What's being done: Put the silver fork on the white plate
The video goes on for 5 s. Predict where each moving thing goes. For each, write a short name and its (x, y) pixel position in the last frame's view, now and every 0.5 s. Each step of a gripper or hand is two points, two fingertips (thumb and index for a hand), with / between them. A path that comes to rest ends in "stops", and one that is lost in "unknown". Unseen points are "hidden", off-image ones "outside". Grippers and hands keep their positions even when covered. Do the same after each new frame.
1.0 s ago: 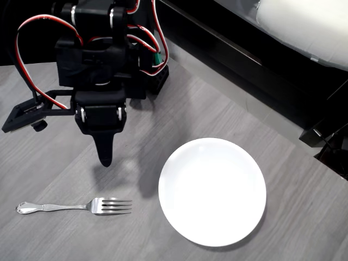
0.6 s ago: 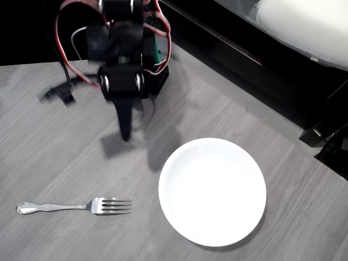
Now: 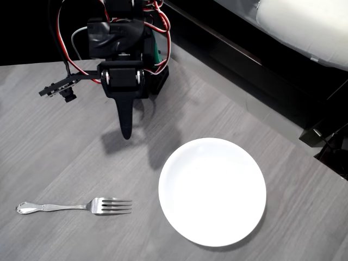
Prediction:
silver fork: (74, 207) (74, 207) (74, 207) (74, 207) (74, 207) (74, 207) (74, 207) (73, 209) (72, 215) (71, 217) (72, 219)
black robot gripper: (127, 139)/(127, 135) (126, 137)/(126, 133) (123, 136)/(123, 133) (92, 169)/(94, 163) (76, 194)/(78, 184) (82, 205)/(81, 190) (88, 217)/(85, 196) (90, 222)/(87, 201) (87, 218)/(85, 206) (87, 228)/(84, 207) (89, 235)/(84, 208)
human hand: outside outside outside outside outside outside outside (17, 75)/(7, 73) (33, 82)/(23, 87) (48, 168)/(37, 181) (43, 190)/(31, 205)

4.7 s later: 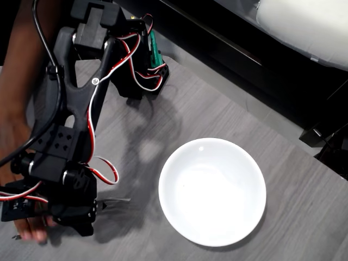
silver fork: (71, 217) (72, 220) (73, 222) (73, 224) (72, 224) (74, 222) (95, 216) (128, 208) (176, 195) (194, 194) (190, 199)
black robot gripper: (87, 235)/(83, 207) (91, 235)/(85, 209) (95, 234)/(88, 211) (94, 230)/(88, 213) (90, 223)/(88, 215) (91, 221)/(89, 213) (117, 215)/(113, 204) (153, 204)/(148, 193) (205, 188)/(200, 178) (225, 189)/(217, 175) (224, 200)/(211, 179)
human hand: (53, 223)/(41, 240) (36, 168)/(25, 181) (18, 112)/(8, 122) (9, 89)/(1, 93) (5, 89)/(0, 86) (4, 89)/(0, 85) (4, 89)/(0, 85) (4, 89)/(0, 85) (4, 89)/(0, 85) (5, 87)/(0, 83) (5, 83)/(0, 79)

